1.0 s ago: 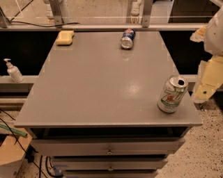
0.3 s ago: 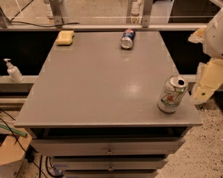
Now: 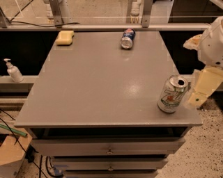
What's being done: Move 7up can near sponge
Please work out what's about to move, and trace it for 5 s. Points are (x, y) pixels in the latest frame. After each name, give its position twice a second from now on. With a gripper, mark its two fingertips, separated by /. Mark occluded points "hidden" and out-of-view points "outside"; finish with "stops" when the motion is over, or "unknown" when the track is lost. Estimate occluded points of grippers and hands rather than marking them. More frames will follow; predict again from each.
silver 7up can: (172, 94) (172, 94) (172, 94) (171, 92) (169, 86) (169, 76) (159, 66) (144, 57) (129, 48) (119, 42) (115, 41)
robot gripper with yellow fingers: (187, 107)/(184, 46) (179, 109)/(178, 54) (171, 110)/(172, 66) (167, 99)/(169, 75) (164, 91)/(167, 69) (165, 82)/(167, 57) (155, 72)/(157, 49) (140, 60)/(142, 42) (125, 49)/(128, 35) (114, 45)/(117, 33) (110, 44)/(113, 32)

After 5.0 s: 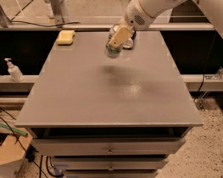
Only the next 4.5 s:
silver 7up can: (115, 41) (106, 38) (99, 35) (94, 34) (90, 34) (87, 34) (83, 34) (84, 37) (90, 37) (93, 33)
robot gripper with yellow fingers: (110, 44)/(113, 32) (101, 41)/(104, 29) (94, 38)/(97, 27) (89, 37)/(92, 26) (84, 36)/(87, 26) (80, 36)/(85, 26) (77, 35)/(81, 26) (76, 39)/(78, 29) (74, 42)/(74, 33) (74, 42)/(75, 33)

